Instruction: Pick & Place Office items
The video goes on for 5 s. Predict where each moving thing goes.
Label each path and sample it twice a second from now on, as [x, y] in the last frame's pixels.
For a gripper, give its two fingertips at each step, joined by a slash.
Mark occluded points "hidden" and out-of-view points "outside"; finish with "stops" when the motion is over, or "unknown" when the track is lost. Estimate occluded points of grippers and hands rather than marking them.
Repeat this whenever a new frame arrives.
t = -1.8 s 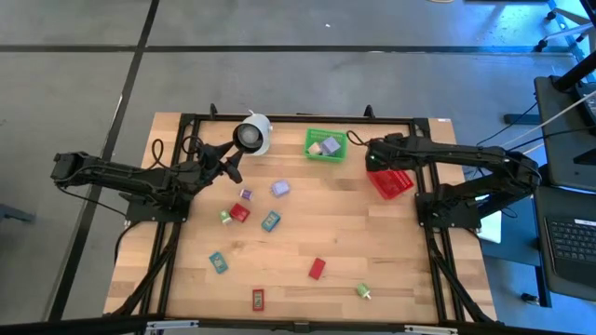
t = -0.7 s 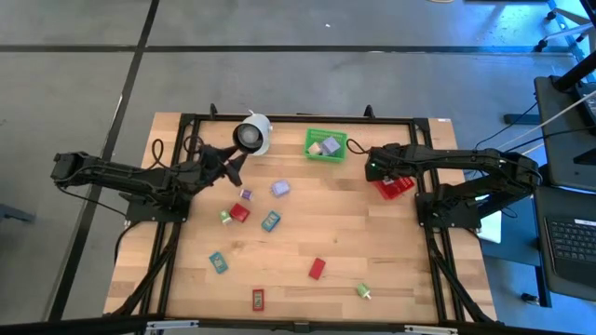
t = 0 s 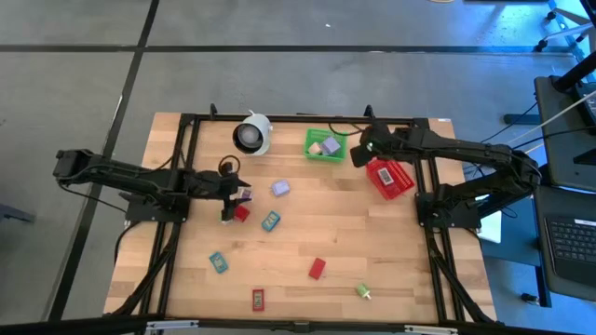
small purple box: [246, 195] [246, 195] [248, 191] [256, 168] [269, 150] [298, 151] [306, 151] hidden hidden hidden hidden
robot's left gripper: [251, 187]/[252, 199] [249, 190]/[248, 201] [250, 192]/[250, 201] [272, 166]/[273, 174] [279, 150]/[281, 159] [302, 145]/[305, 153] [311, 145]/[313, 154] [311, 146]/[314, 154] [307, 142]/[312, 154] [298, 148]/[304, 159] [294, 146]/[301, 157]
robot's right gripper: [362, 150]/[375, 145] [357, 145]/[370, 140] [356, 148]/[369, 142] [357, 146]/[370, 140] [336, 138]/[348, 134] [313, 139]/[324, 137] [303, 149]/[315, 147] [305, 151]/[309, 150] [305, 152]/[309, 150] [321, 143]/[327, 142] [314, 144]/[320, 142]

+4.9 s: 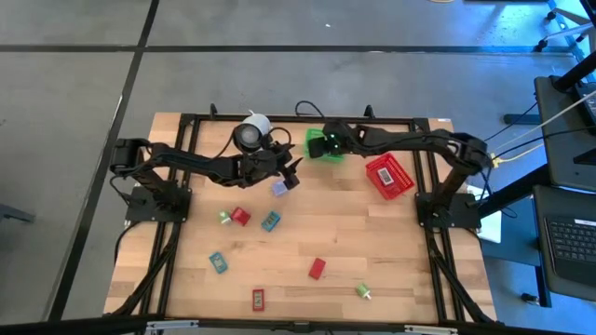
robot's left gripper: [295, 146]/[302, 157] [290, 145]/[298, 156] [290, 152]/[297, 163] [263, 175]/[269, 185] [246, 214]/[242, 226] stops
robot's right gripper: [316, 145]/[321, 144] [318, 141]/[325, 139] [315, 142]/[325, 139] [308, 147]/[320, 142] [304, 166]/[314, 160] [303, 171]/[313, 165] [303, 167]/[313, 161] stops

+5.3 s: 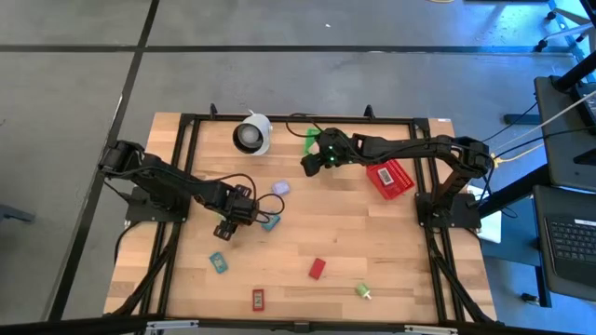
red box: hidden hidden [266, 164] [284, 156] [295, 152] [295, 152] hidden hidden hidden hidden hidden
robot's left gripper: [244, 209]/[238, 224] [254, 194]/[250, 206] [265, 153]/[266, 165] [284, 145]/[289, 158] [294, 143]/[299, 157] [292, 143]/[299, 159] [273, 146]/[282, 161] [272, 146]/[281, 160] [272, 146]/[281, 160] [267, 149]/[276, 162] [240, 176]/[248, 190]
robot's right gripper: [301, 163]/[312, 157] [301, 162]/[312, 157] [296, 162]/[306, 158] [289, 153]/[297, 148] [287, 153]/[293, 149] [289, 152]/[292, 150] [312, 137]/[317, 136] [317, 137]/[322, 137] [315, 137]/[321, 136] [312, 140]/[319, 139] [309, 141]/[319, 139]

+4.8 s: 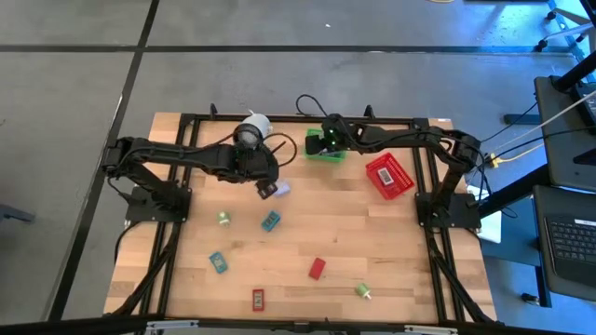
green and white correction tape: [223, 219] [223, 219] [223, 219] hidden hidden hidden hidden [278, 198] [285, 195] [296, 189] [301, 187]
robot's left gripper: [259, 163]/[268, 176] [223, 192]/[235, 202] [212, 211]/[228, 212] [214, 217]/[229, 214] [217, 217]/[229, 214] [241, 210]/[248, 209] [277, 187]/[283, 191] [280, 191]/[283, 196] [290, 189]/[290, 195] [301, 182]/[300, 187] [309, 181]/[307, 186]
robot's right gripper: [309, 143]/[319, 141] [315, 139]/[324, 135] [316, 141]/[323, 138] [316, 142]/[323, 138] [316, 142]/[323, 138] [316, 142]/[323, 138] [310, 145]/[315, 142] [319, 183]/[309, 174] [307, 191]/[299, 175] [305, 191]/[298, 175] [307, 195]/[299, 179]

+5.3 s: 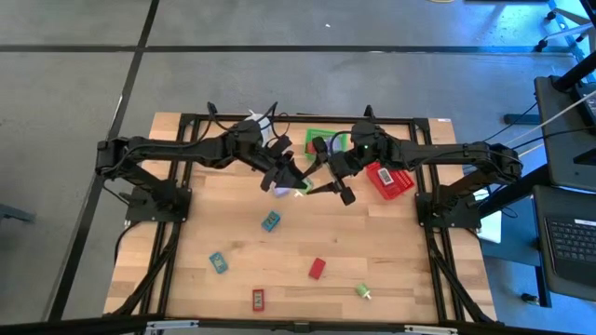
green and white correction tape: [304, 187] [303, 185] [305, 184] hidden hidden hidden hidden hidden hidden [329, 140] [329, 140]
robot's left gripper: [309, 181]/[307, 186] [312, 177]/[309, 182] [310, 158]/[309, 164] [301, 141]/[303, 145] [299, 139]/[301, 145] [297, 135]/[297, 142] [296, 131]/[296, 138] [279, 163]/[281, 170] [274, 174]/[275, 190] [277, 182]/[278, 198] [278, 179]/[281, 194]
robot's right gripper: [306, 193]/[300, 181] [305, 191]/[300, 181] [307, 188]/[302, 178] [313, 166]/[313, 157] [326, 135]/[332, 130] [324, 135]/[331, 133] [318, 141]/[329, 136] [319, 132]/[333, 126] [315, 141]/[328, 134] [318, 149]/[330, 141] [325, 156]/[337, 147]

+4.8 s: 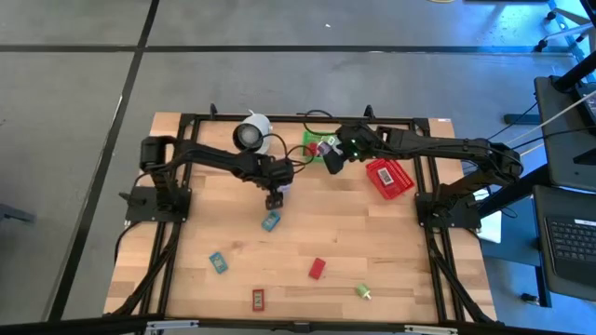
lavender box: [280, 188] [281, 188] [294, 163] [294, 143] [290, 137] [302, 144] [311, 141] [319, 139] [326, 137] [326, 146] [326, 147]
robot's left gripper: [278, 180]/[281, 195] [280, 185]/[282, 196] [294, 159]/[298, 169] [300, 133]/[304, 147] [289, 135]/[295, 148] [298, 141]/[304, 153] [314, 134]/[318, 147] [313, 135]/[318, 148] [297, 143]/[305, 157] [285, 150]/[293, 164] [280, 152]/[288, 166]
robot's right gripper: [324, 157]/[337, 148] [325, 154]/[338, 145] [329, 146]/[343, 138] [320, 146]/[333, 138] [313, 138]/[324, 134] [312, 140]/[324, 136] [309, 141]/[321, 136] [312, 141]/[315, 140] [320, 139]/[324, 137] [316, 133]/[321, 132] [314, 136]/[320, 136]

